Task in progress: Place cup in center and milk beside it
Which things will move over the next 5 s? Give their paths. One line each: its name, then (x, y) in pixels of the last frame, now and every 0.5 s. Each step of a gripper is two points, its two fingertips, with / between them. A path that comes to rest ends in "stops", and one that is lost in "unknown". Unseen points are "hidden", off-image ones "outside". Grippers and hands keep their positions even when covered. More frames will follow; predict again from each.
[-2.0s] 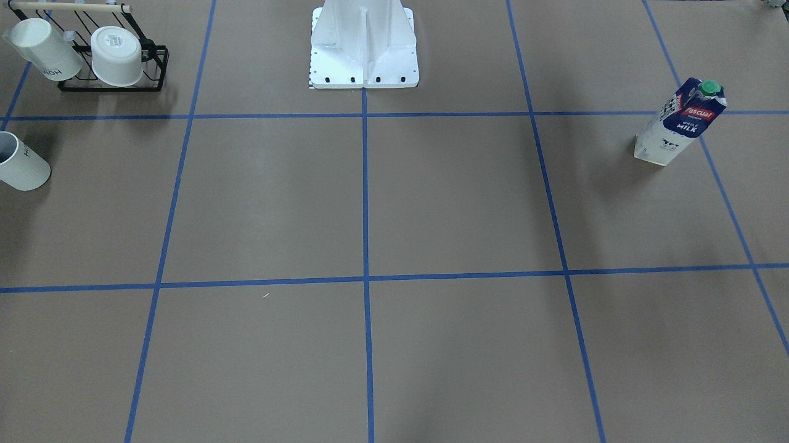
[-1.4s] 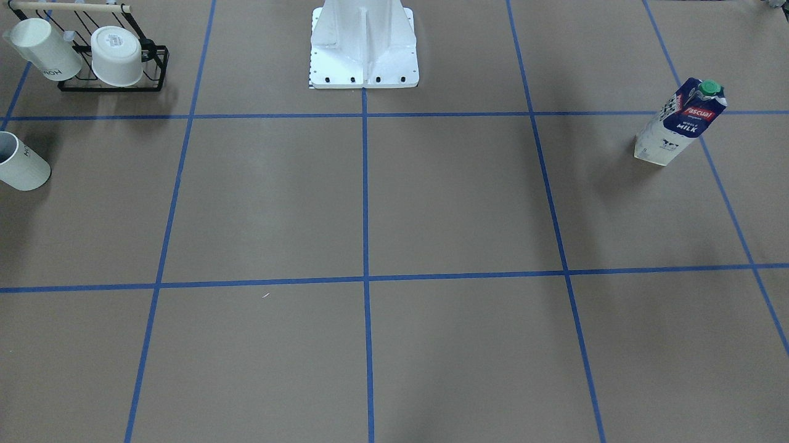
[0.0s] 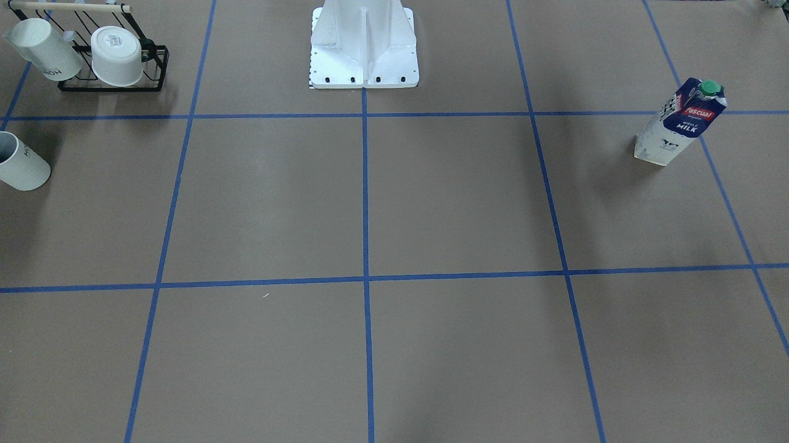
white mug with HOME lettering: (18, 161) (18, 161) (18, 161) (18, 161) (24, 166) (38, 179) (53, 192) (125, 210) (246, 233) (290, 245) (318, 255)
robot's right gripper: outside outside outside outside outside outside (11, 190)/(9, 191) (73, 216)/(70, 216) (214, 229)/(211, 229) (308, 260)/(306, 259) (337, 261)/(335, 260)

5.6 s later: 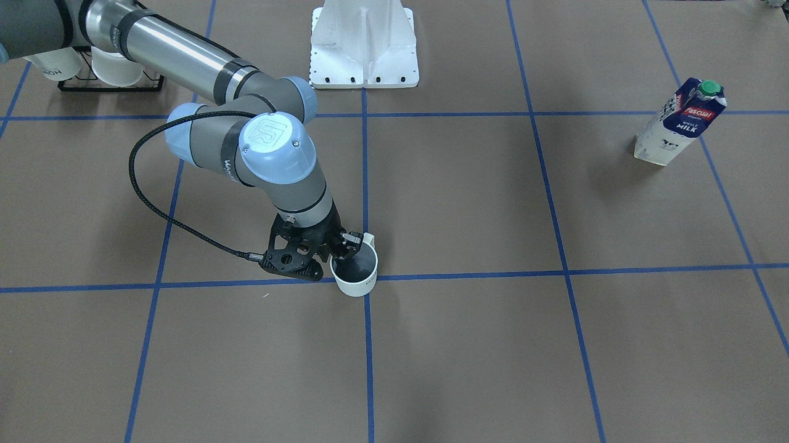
robot's left gripper: outside outside outside/(766, 75) (778, 84)/(728, 73) (754, 92)/(707, 80) (738, 95)/(692, 84) (738, 103)/(694, 92) (736, 107)/(692, 95) (719, 109)/(677, 96) (707, 110)/(679, 102) (698, 110)/(677, 103)
robot's right gripper: (334, 259)/(328, 258) (333, 256)/(289, 248) (253, 245)/(200, 239) (162, 229)/(105, 228) (139, 229)/(82, 228) stops

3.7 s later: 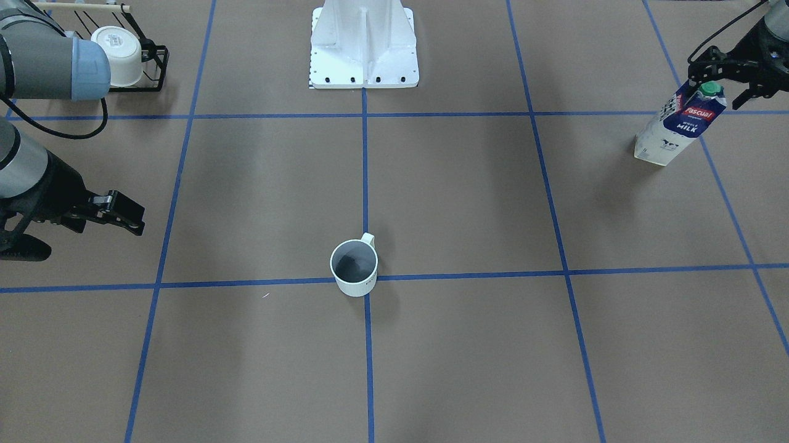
blue and white milk carton with green cap: (679, 123) (676, 124) (672, 125) (669, 125) (649, 146) (576, 179) (510, 208) (457, 234) (410, 257) stops
robot's left gripper: (732, 107)/(688, 95) (714, 109)/(676, 97) (705, 110)/(680, 103) (696, 110)/(675, 103) (682, 126)/(658, 120) (612, 154)/(585, 151) (490, 216)/(463, 217) (440, 231)/(414, 232) (431, 243)/(406, 245) (423, 243)/(398, 244) (439, 236)/(385, 238)

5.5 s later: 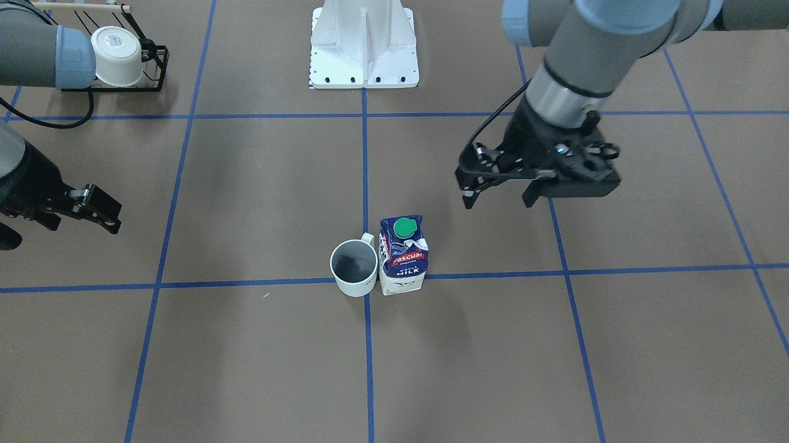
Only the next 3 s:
robot's left gripper: (523, 204)/(468, 205) (696, 190)/(640, 184) outside/(759, 176) outside outside stops
robot's right gripper: (116, 229)/(58, 226) (45, 245)/outside outside outside outside outside outside

